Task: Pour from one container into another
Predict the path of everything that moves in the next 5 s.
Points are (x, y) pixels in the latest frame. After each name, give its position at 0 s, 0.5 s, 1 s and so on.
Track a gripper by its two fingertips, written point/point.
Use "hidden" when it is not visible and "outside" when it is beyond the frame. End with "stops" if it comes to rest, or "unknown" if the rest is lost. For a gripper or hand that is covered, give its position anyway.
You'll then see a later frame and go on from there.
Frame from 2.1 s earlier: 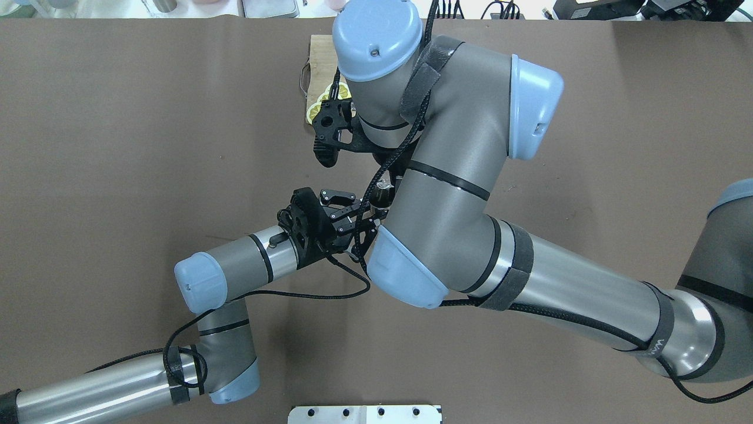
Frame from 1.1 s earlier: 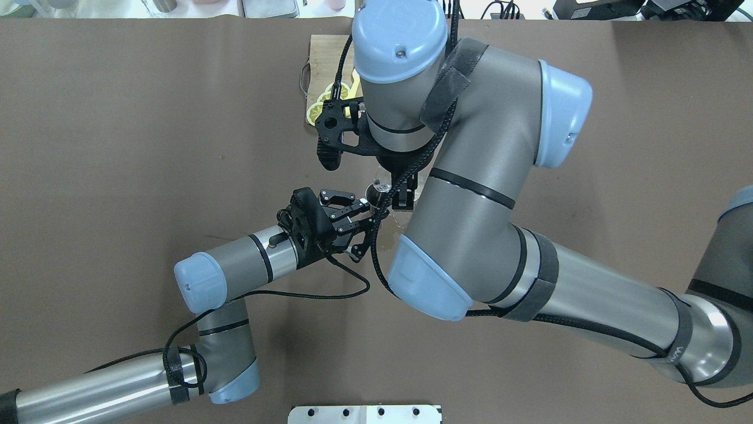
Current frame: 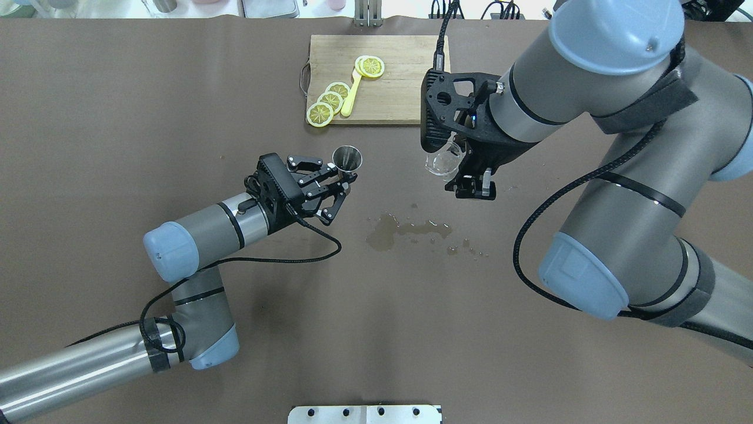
steel jigger: (347, 163) (316, 117) (265, 72) (210, 60) (175, 45) (148, 29) (121, 12) (119, 28) (118, 70) (146, 100) (176, 118)
small clear glass measuring cup: (445, 159) (455, 150) (466, 134) (512, 129) (530, 139) (534, 157) (538, 175) (538, 179) stops
robot's left gripper: (356, 172)/(362, 181) (312, 111)/(319, 119) (261, 72)/(269, 80) (214, 65)/(223, 72) (195, 46)/(205, 53) (157, 19)/(168, 23) (132, 15)/(144, 15) (124, 39)/(136, 37) (115, 67)/(126, 63) (145, 102)/(155, 98) (179, 118)/(190, 114)
robot's right gripper: (450, 188)/(450, 159) (455, 172)/(456, 143) (467, 151)/(472, 124) (500, 142)/(505, 119) (527, 153)/(531, 131) (529, 168)/(532, 149) (529, 187)/(531, 168) (529, 195)/(530, 176) (528, 198)/(528, 179) (525, 194)/(526, 174) (530, 197)/(531, 161)

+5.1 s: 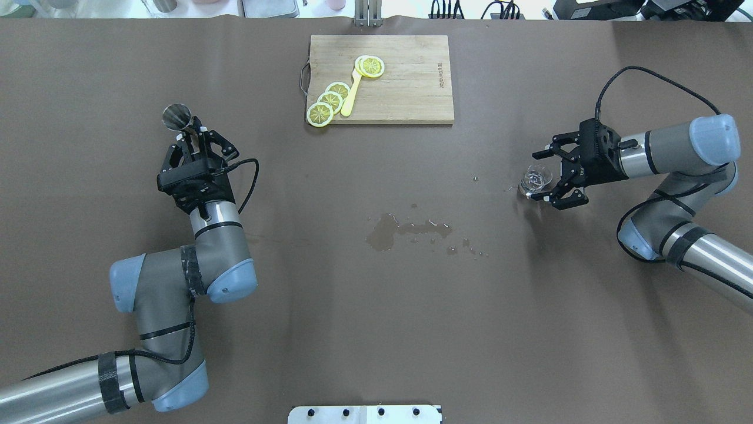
steel jigger: (182, 121) (191, 129) (199, 135) (204, 139) (212, 149) (220, 159) (226, 167) (228, 169) (228, 170) stops
robot's left gripper: (183, 119)/(194, 116) (195, 130)/(206, 127) (201, 133)/(212, 130) (203, 131)/(214, 128) (215, 143)/(225, 140) (222, 154)/(232, 152) (225, 160)/(236, 158) (228, 162)/(238, 160) (228, 163)/(239, 161) (228, 166)/(238, 163) (229, 170)/(239, 168)
robot's right gripper: (532, 196)/(533, 159) (532, 188)/(534, 151) (531, 186)/(534, 149) (538, 162)/(541, 128) (554, 136)/(558, 107) (583, 115)/(595, 92) (660, 72)/(685, 61) (751, 66)/outside outside outside outside

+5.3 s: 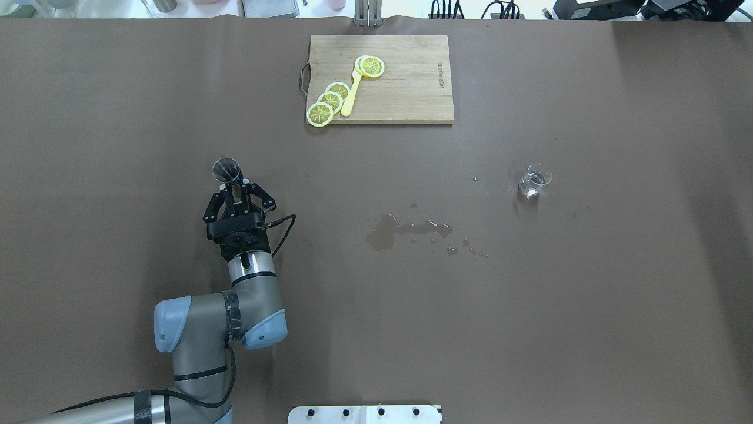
robot's left gripper: (229, 171)/(239, 169) (230, 174)/(240, 171) (228, 175)/(243, 171) (225, 175)/(246, 171) (215, 181)/(256, 172) (205, 187)/(251, 176) (179, 187)/(230, 179) (167, 169)/(222, 162) (146, 98)/(204, 108) (101, 52)/(146, 85) (48, 83)/(85, 107)

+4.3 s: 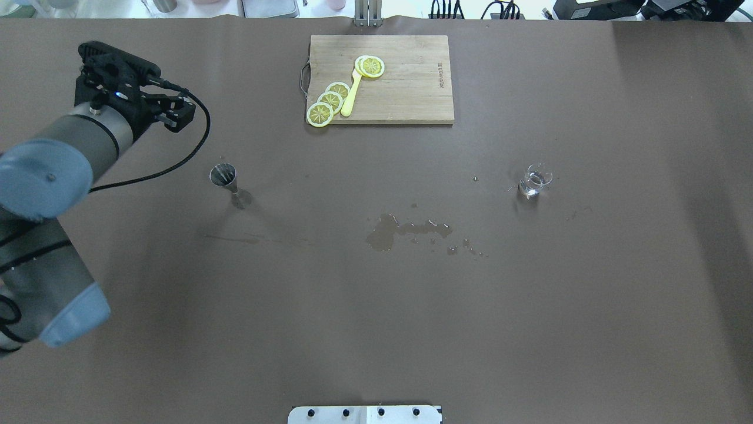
robot's left gripper: (123, 62)/(175, 89) (72, 66)/(111, 96) (1, 100)/(41, 113) outside outside outside outside outside stops

